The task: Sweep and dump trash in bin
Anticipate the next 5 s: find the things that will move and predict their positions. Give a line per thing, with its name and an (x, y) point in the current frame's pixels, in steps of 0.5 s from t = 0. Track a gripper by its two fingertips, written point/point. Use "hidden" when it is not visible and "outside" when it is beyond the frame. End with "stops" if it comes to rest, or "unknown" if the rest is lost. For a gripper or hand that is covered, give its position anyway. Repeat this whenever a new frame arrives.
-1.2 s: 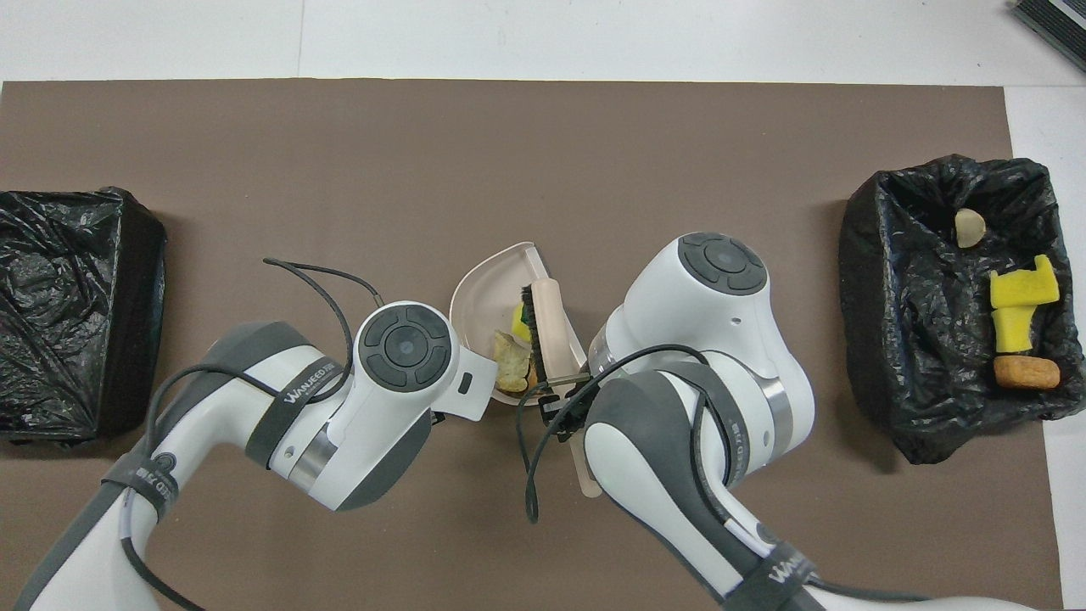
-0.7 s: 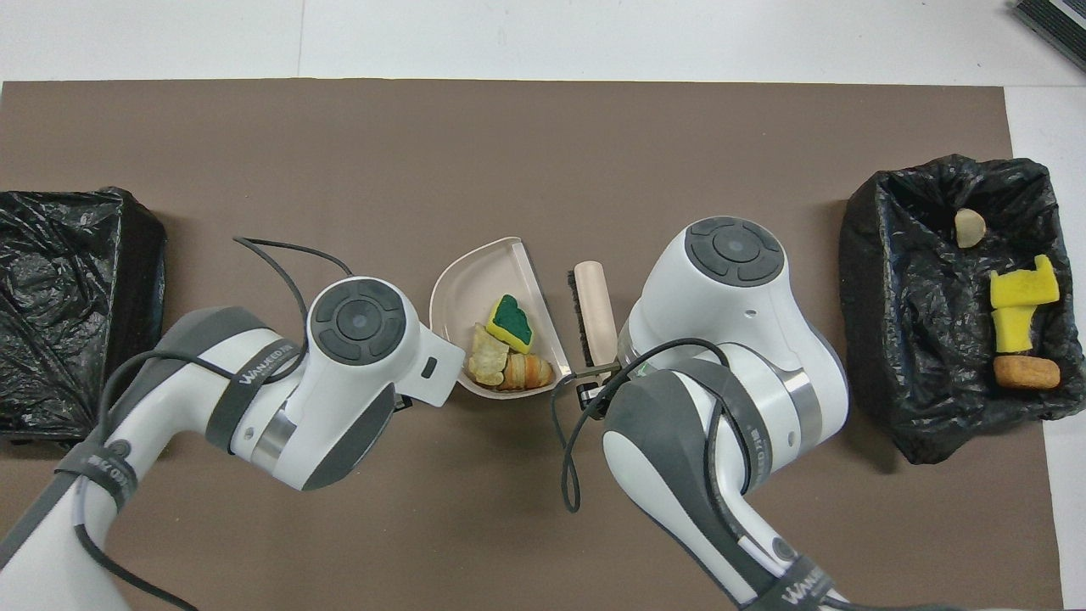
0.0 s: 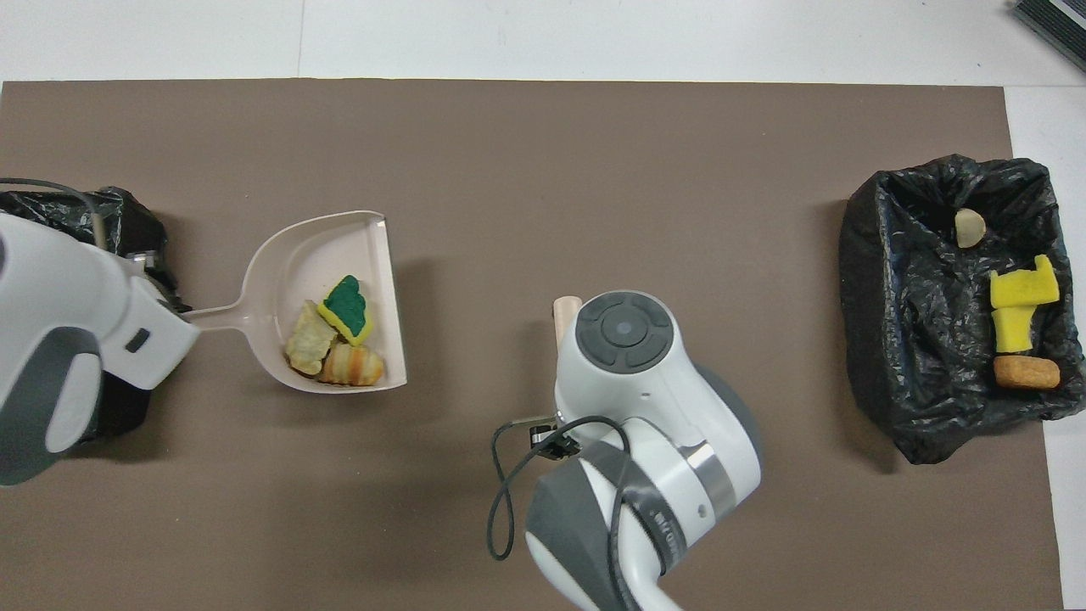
beige dustpan: (316, 305) (135, 282) (34, 271) hidden hidden hidden (10, 265) (145, 229) (290, 210) (395, 216) (440, 222)
beige hand brush: (580, 404) (516, 460) (490, 484) (487, 490) (494, 492) stops
green and yellow sponge: (344, 307) (161, 286) (41, 282) (6, 287) (3, 290) (5, 285) hidden hidden hidden (14, 266) (14, 266)
small orange croissant: (351, 365) (177, 346) (58, 336) (18, 345) (10, 363) (3, 378) (3, 378) hidden hidden (3, 378) (3, 378)
pale yellow food piece: (309, 338) (125, 322) hidden hidden hidden hidden hidden hidden hidden hidden hidden
robot's left gripper: (170, 336)/(167, 311) outside outside outside outside outside outside (63, 308)/(41, 289) (323, 314)/(299, 308) (453, 311)/(431, 311) (497, 328)/(476, 328)
robot's right gripper: (592, 452)/(573, 454) (527, 506)/(508, 508) (497, 527)/(479, 528) (509, 522)/(478, 524) (558, 469)/(489, 470) (708, 379)/(627, 384) (865, 317)/(781, 317) (958, 288)/(872, 289) (986, 281)/(896, 281) stops

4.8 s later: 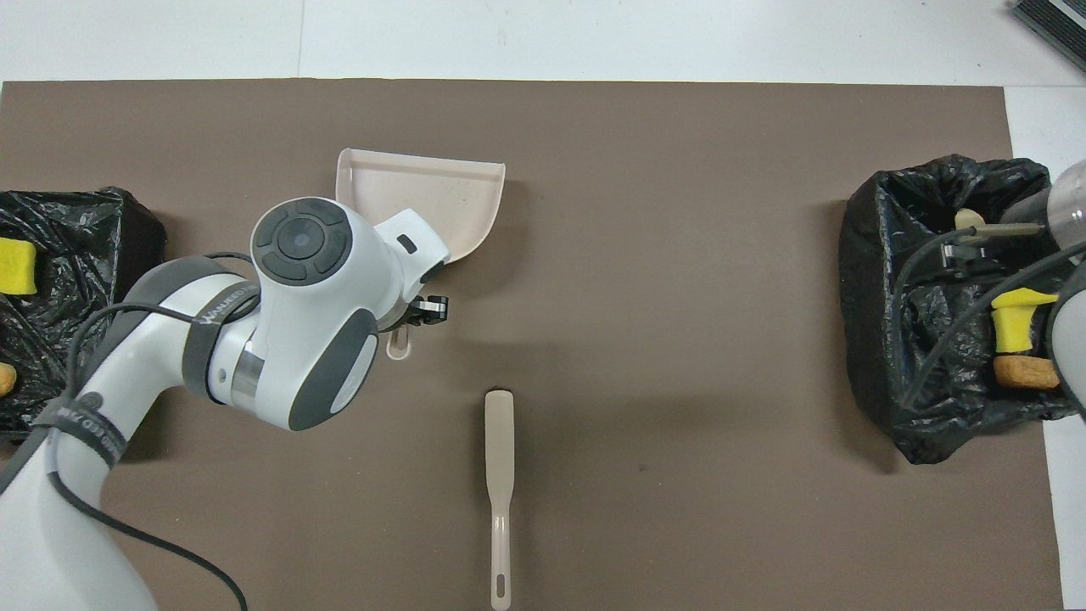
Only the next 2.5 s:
beige dustpan: (417, 217) (481, 231) (507, 253) stops
robot's left gripper: (487, 322)/(467, 322) (511, 340)/(488, 339) (520, 329)/(457, 330) (433, 314)/(364, 309) (249, 314)/(167, 295) (126, 313)/(23, 292)

